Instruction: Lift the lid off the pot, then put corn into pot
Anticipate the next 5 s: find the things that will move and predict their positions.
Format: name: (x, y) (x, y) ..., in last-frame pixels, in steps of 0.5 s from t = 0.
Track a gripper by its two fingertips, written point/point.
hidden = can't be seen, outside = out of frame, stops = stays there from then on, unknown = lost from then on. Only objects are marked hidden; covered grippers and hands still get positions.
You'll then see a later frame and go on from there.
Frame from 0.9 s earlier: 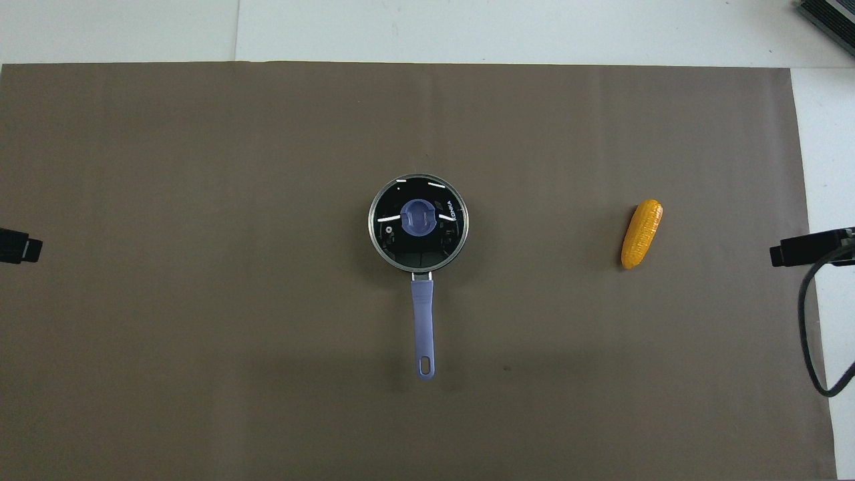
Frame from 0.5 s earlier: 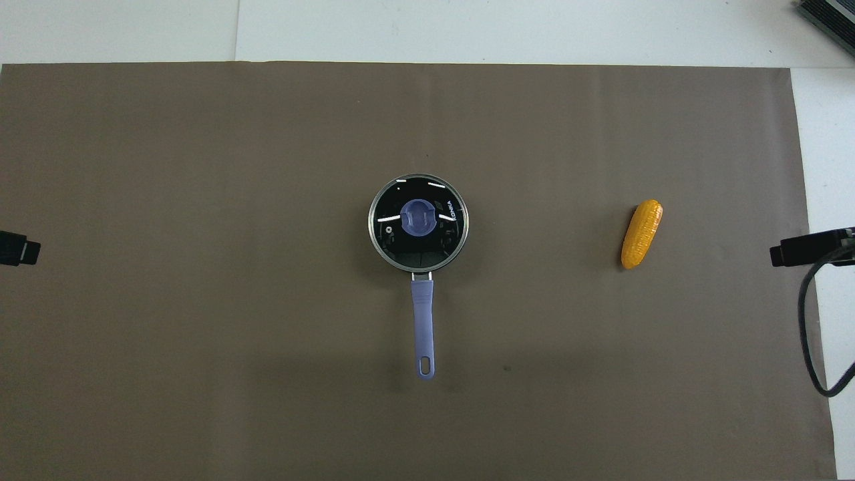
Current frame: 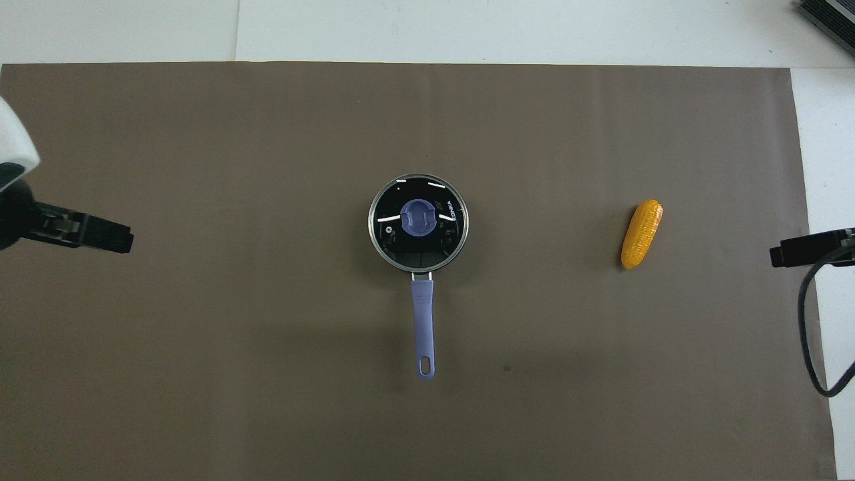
glass lid with blue knob: (418, 223) (418, 223) (418, 223) (418, 223) (418, 223) (418, 223) (418, 223) (415, 221) (395, 213) (266, 188) (187, 207)
yellow corn cob: (641, 234) (641, 234) (641, 234) (641, 234) (641, 234) (641, 234) (641, 234) (643, 234) (650, 226) (617, 218) (515, 238)
robot's left gripper: (115, 241)/(37, 227) (282, 231)/(216, 215) (395, 235)/(336, 228) (442, 219)/(387, 217) (447, 210)/(394, 209) (445, 212)/(393, 211) (435, 215)/(400, 215) (433, 214)/(399, 215) (385, 190)/(346, 194) (278, 175)/(240, 177) (188, 205)/(152, 203)
robot's right gripper: outside/(779, 257) (805, 245)/(737, 249) (711, 213)/(657, 216) (677, 221)/(629, 217) (669, 231)/(622, 226) (664, 232)/(624, 228) (662, 233)/(625, 229) (652, 233)/(634, 231) (666, 216)/(646, 215) (629, 211)/(606, 212) (516, 238)/(492, 237)

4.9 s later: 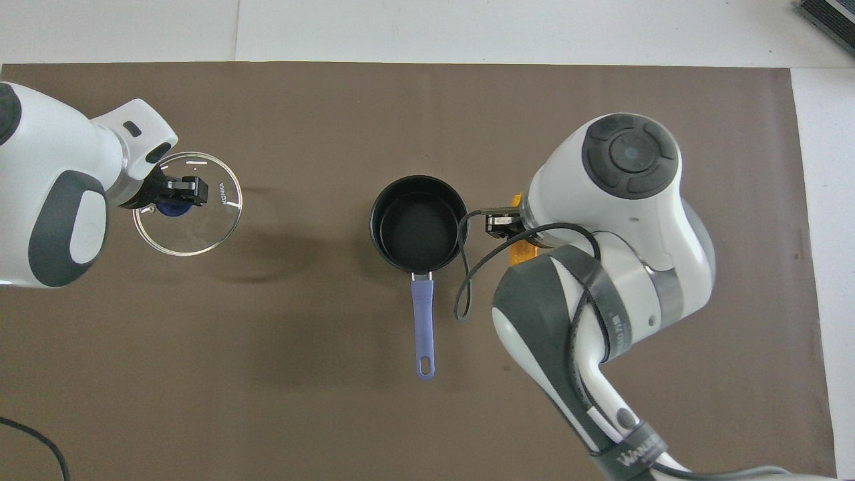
glass lid with blue knob: (187, 203) (189, 229) (192, 245) (198, 249) stops
yellow corn cob: (524, 238) (464, 240) (422, 237) (412, 229) stops
robot's left gripper: (195, 196)/(158, 195) (196, 235)/(162, 233) (202, 240)/(169, 239) (208, 240)/(158, 236) (202, 221)/(147, 216) (243, 206)/(186, 202) (210, 191)/(149, 184) (117, 196)/(47, 186) (82, 222)/(3, 210) stops
robot's right gripper: (533, 235)/(510, 235) (448, 243)/(426, 241) (419, 225)/(399, 224) (418, 219)/(398, 217) (434, 217)/(391, 214) (466, 204)/(411, 202) (581, 178)/(518, 177) (686, 178)/(616, 178) (790, 208)/(712, 203) (846, 254)/(765, 250) (840, 246)/(761, 243)

